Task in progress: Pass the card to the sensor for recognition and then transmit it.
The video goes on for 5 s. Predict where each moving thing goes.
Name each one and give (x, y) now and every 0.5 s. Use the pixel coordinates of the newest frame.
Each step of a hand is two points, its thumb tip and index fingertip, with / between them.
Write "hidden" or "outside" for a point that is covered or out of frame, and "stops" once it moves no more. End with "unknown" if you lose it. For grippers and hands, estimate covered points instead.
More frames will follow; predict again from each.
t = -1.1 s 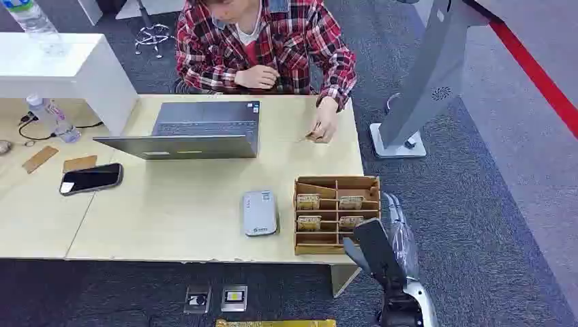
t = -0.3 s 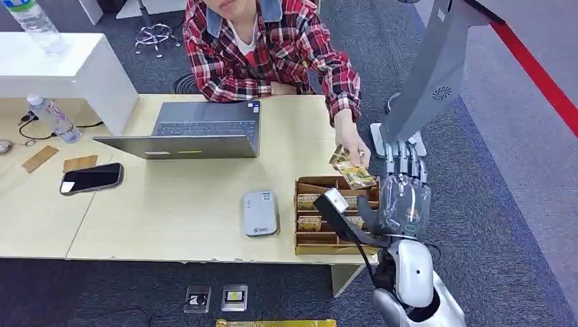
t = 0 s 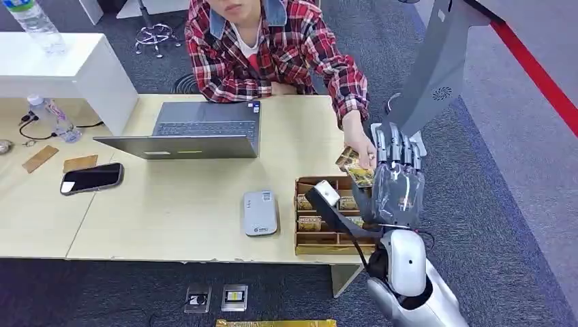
gold patterned card: (356, 167) (350, 163) (319, 174) (270, 196) (265, 214) (270, 230) (274, 215) (288, 170) hidden hidden hidden
robot hand: (353, 184)/(377, 128) (355, 168)/(358, 157) (319, 176)/(317, 163) (270, 195)/(266, 181) (264, 211)/(260, 198) (269, 226)/(265, 213) (272, 212)/(270, 200) (288, 169)/(285, 154) (301, 165)/(300, 139) (312, 173)/(314, 132) (323, 180)/(328, 126)
human hand on the right: (350, 156)/(366, 167) (343, 159)/(359, 165) (314, 132)/(312, 144) (295, 138)/(297, 147) (278, 156)/(278, 167) (262, 176)/(259, 191) (263, 178)/(261, 193) (272, 171)/(270, 185) (280, 161)/(278, 174) (288, 152)/(286, 163) (295, 143)/(294, 152)

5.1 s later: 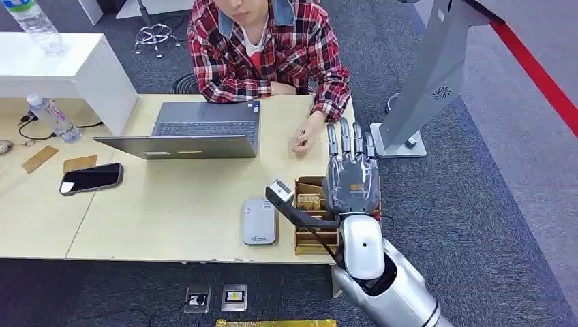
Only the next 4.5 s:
gold lettered card pack: hidden hidden hidden (351, 202) (351, 201) (351, 200) (351, 195) (349, 174) (348, 153) (347, 140)
robot hand: (325, 182)/(331, 125) (336, 186)/(341, 142) (347, 191)/(352, 160) (358, 195)/(362, 177) (356, 196)/(360, 180) (355, 198)/(358, 183) (354, 195)/(356, 181) (352, 175)/(354, 160) (350, 155)/(352, 140) (349, 144)/(351, 127)
human hand on the right: (296, 141)/(295, 150) (296, 139)/(296, 148) (295, 137)/(297, 145) (294, 135)/(297, 143) (299, 140)/(302, 150) (304, 145)/(307, 157) (310, 148)/(312, 161) (320, 144)/(316, 154) (329, 139)/(319, 148) (335, 136)/(322, 144)

